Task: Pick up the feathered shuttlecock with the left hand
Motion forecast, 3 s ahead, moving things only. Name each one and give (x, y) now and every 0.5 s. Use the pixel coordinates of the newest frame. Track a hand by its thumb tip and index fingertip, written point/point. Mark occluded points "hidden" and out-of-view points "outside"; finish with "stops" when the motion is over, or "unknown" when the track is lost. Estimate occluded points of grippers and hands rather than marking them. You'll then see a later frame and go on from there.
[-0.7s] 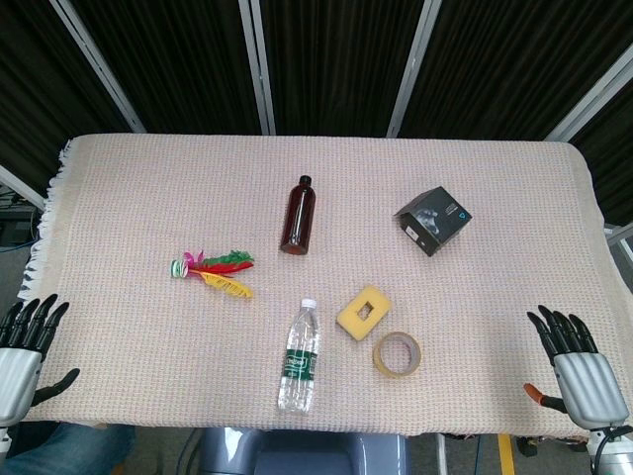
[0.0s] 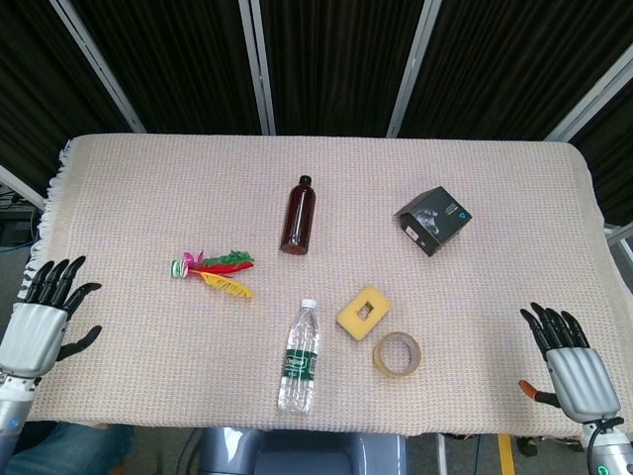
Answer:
colorful feathered shuttlecock: (213, 272) (213, 272) (213, 272) (213, 272) (210, 276) (189, 274) (164, 271)
left robot hand: (100, 328)/(101, 286) (159, 278)/(161, 255) (201, 276)/(202, 255) (224, 280)/(228, 257) (230, 279)/(231, 266) (196, 280)/(191, 276) (153, 281)/(143, 287)
right robot hand: (519, 382)/(521, 310) (519, 375)/(521, 303) (527, 370)/(531, 298) (528, 368)/(532, 297) (530, 368)/(534, 296) (527, 369)/(531, 298) (523, 371)/(526, 301)

